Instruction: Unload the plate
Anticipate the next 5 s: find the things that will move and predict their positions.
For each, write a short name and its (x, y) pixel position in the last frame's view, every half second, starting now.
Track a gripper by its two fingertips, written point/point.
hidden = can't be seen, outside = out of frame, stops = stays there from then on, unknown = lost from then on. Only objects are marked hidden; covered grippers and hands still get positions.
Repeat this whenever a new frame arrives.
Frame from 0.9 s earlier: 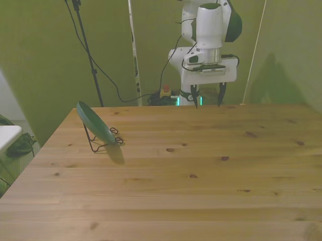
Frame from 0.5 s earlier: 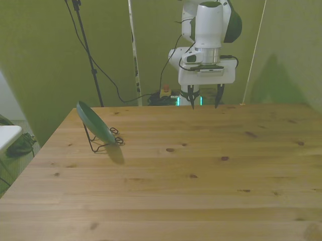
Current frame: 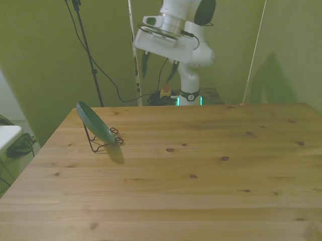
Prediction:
gripper: (144, 76)/(164, 83) (106, 61)/(125, 71) (87, 60)/(106, 70) (77, 63)/(97, 73) (66, 77)/(87, 83) (65, 90)/(87, 95) (61, 98)/(84, 103) (61, 101)/(84, 107) (62, 101)/(86, 108) (69, 105)/(79, 107) (73, 105)/(74, 105)

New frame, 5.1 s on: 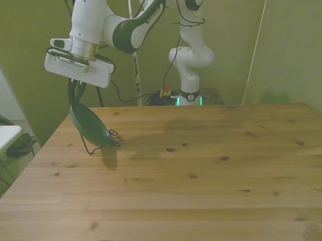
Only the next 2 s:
green plate: (91, 126) (92, 115) (104, 122) (121, 165) (124, 187)
gripper: (73, 105)/(74, 105) (71, 94)/(71, 94) (85, 102)/(85, 102) (101, 145)/(101, 145) (102, 171)/(102, 171)

